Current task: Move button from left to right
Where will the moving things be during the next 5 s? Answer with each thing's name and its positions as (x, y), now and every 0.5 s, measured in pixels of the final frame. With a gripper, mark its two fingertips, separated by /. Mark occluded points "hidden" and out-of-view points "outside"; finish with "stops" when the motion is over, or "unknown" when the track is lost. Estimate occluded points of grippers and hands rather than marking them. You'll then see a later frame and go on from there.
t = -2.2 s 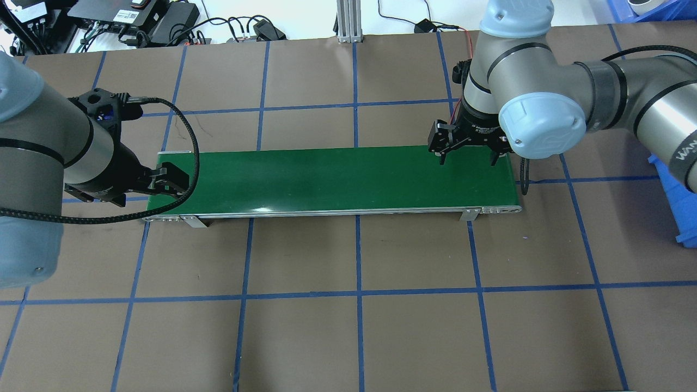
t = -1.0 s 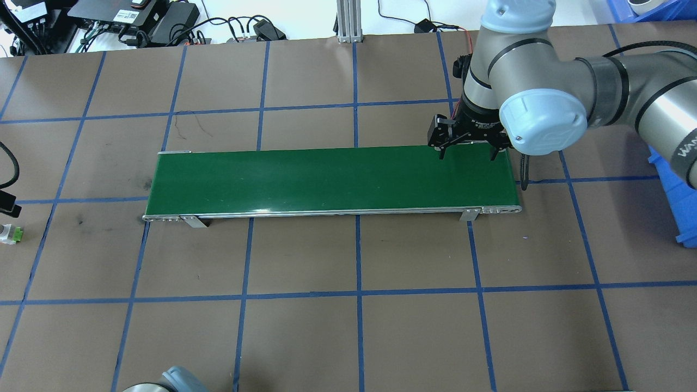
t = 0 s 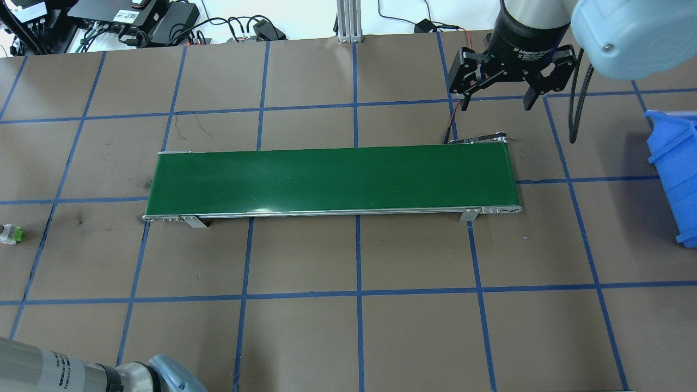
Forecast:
green push button with white body: (10, 234) (10, 234) (10, 234) (4, 225) (17, 187) (66, 149) (125, 149) (151, 168) (164, 181) (188, 180) (210, 178)
robot's left gripper: outside outside/(7, 240) (5, 243)/(5, 243) (1, 236)/(1, 236) (3, 195)/(3, 195) (65, 151)/(65, 151) (131, 146)/(131, 146) (156, 178)/(159, 178) (139, 187)/(178, 180) (144, 186)/(186, 178) (109, 177)/(160, 170)
robot's right gripper: (465, 106)/(524, 106) (477, 110)/(540, 105) (485, 103)/(548, 97) (531, 94)/(596, 94) (533, 94)/(598, 95) (530, 100)/(594, 100) (517, 106)/(578, 104) (501, 110)/(561, 104) (501, 110)/(560, 104) (499, 109)/(559, 102) (496, 102)/(555, 96)

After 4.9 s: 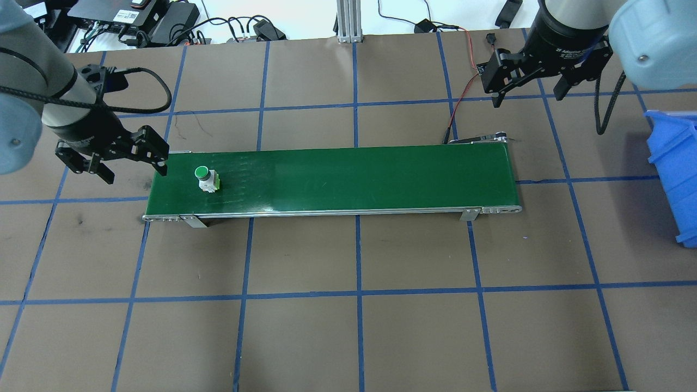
green push button with white body: (207, 179) (229, 177) (251, 177) (272, 176) (294, 176) (315, 175) (337, 175) (361, 174) (386, 174) (408, 173) (432, 172)
robot's left gripper: (117, 182)/(166, 174) (96, 160)/(150, 155) (102, 155)/(160, 149) (99, 155)/(158, 149) (92, 152)/(152, 146) (91, 151)/(152, 145) (92, 149)/(152, 143) (93, 145)/(153, 140) (92, 154)/(152, 148) stops
robot's right gripper: (497, 103)/(555, 97) (493, 102)/(550, 96) (476, 111)/(528, 107) (454, 129)/(500, 127) (448, 149)/(490, 148) (432, 144)/(472, 146) (436, 144)/(474, 150) (440, 146)/(479, 153) (443, 145)/(483, 151) (418, 149)/(460, 154) (418, 162)/(452, 165)

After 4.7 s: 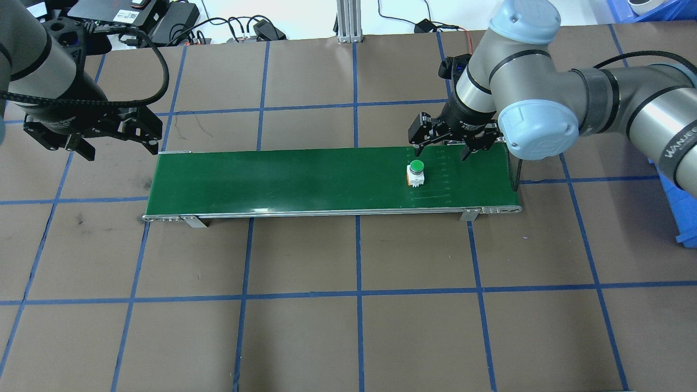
green push button with white body: (416, 173) (441, 172) (486, 159) (555, 142) (641, 122) hidden hidden hidden hidden hidden hidden
robot's left gripper: (95, 156)/(154, 150) (97, 156)/(155, 150) (100, 154)/(158, 148) (103, 153)/(160, 147) (103, 151)/(160, 145) (101, 146)/(158, 140) (106, 146)/(162, 139) (111, 142)/(165, 135) (114, 144)/(168, 138) (119, 155)/(174, 148) (132, 161)/(185, 153)
robot's right gripper: (418, 153)/(460, 157) (423, 169)/(446, 170) (462, 176)/(464, 176) (540, 142)/(542, 141) (670, 126)/(673, 124) outside outside outside outside (693, 136)/outside (526, 129)/(572, 110)

